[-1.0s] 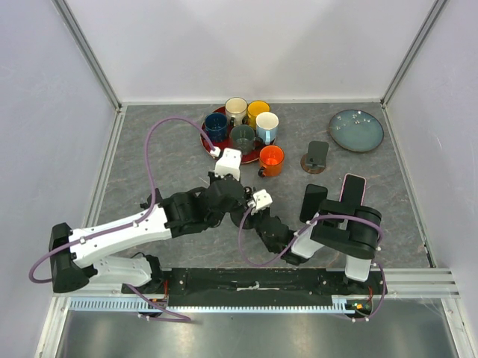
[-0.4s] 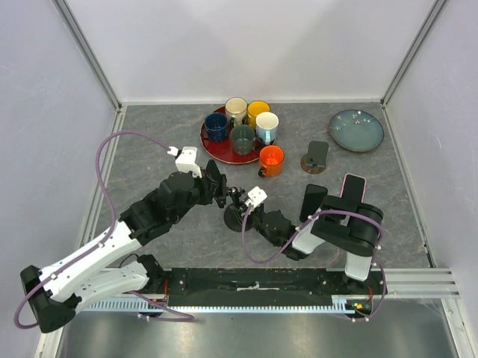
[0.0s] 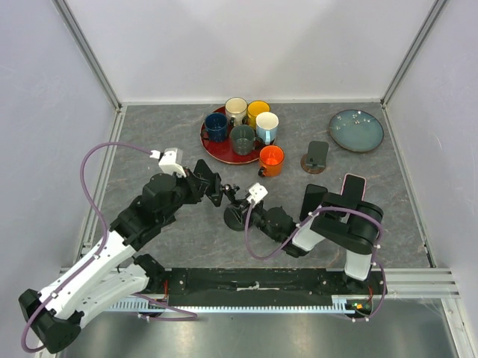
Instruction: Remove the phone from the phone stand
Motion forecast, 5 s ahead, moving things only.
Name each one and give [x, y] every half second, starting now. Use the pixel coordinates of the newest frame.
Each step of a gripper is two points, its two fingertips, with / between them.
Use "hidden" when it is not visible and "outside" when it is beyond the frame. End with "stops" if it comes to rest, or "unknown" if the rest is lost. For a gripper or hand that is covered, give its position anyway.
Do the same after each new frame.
black smartphone: [208, 183] [202, 183] [202, 183] [202, 184] [209, 198] [224, 207] [239, 209] [252, 213] [255, 215] stops
black round-base clamp phone stand: [232, 206] [230, 205] [233, 202] [250, 187] [256, 190] [277, 190] [311, 187] [334, 189] [320, 193] [291, 200] [278, 208]
robot's left gripper: [205, 180]/[206, 180] [198, 181]/[200, 181] [198, 182]/[200, 182] [199, 181]/[200, 181] [203, 193]/[204, 193] [225, 199]/[227, 200] [243, 200]/[245, 201] [256, 208]/[268, 215] [253, 209]/[272, 217] [247, 185]/[269, 194] [245, 181]/[263, 187]
robot's right gripper: [231, 203]/[234, 200] [229, 202]/[233, 199] [232, 198]/[236, 195] [251, 182]/[254, 181] [253, 188]/[256, 186] [270, 191]/[274, 190] [313, 188]/[317, 188] [329, 188]/[334, 189] [320, 190]/[325, 191] [289, 198]/[293, 196] [273, 205]/[276, 203]

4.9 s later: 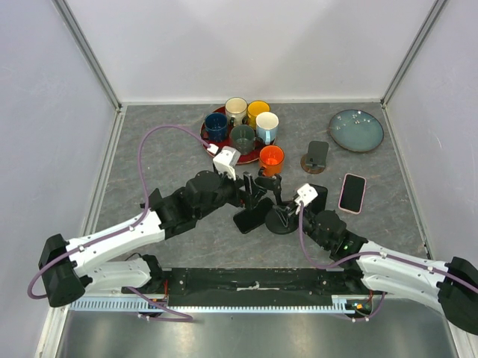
black round-base clamp phone stand: [279, 207] [276, 209] [273, 210] [219, 181] [200, 171] [187, 165] [186, 169] stops
robot's left gripper: [246, 181]/[265, 189] [252, 183]/[261, 186] [255, 185]/[255, 185] [206, 162]/[206, 162] [171, 141]/[171, 141] [171, 150]/[171, 150] [164, 154]/[177, 150] [143, 145]/[168, 137] [113, 161]/[142, 156] [112, 169]/[140, 164] [104, 171]/[133, 165]
robot's right gripper: [274, 205]/[277, 202] [270, 208]/[273, 205] [267, 210]/[274, 203] [258, 206]/[277, 189] [271, 197]/[293, 183] [289, 190]/[314, 181] [312, 173]/[340, 170] [346, 165]/[379, 169] [371, 168]/[405, 177] stops

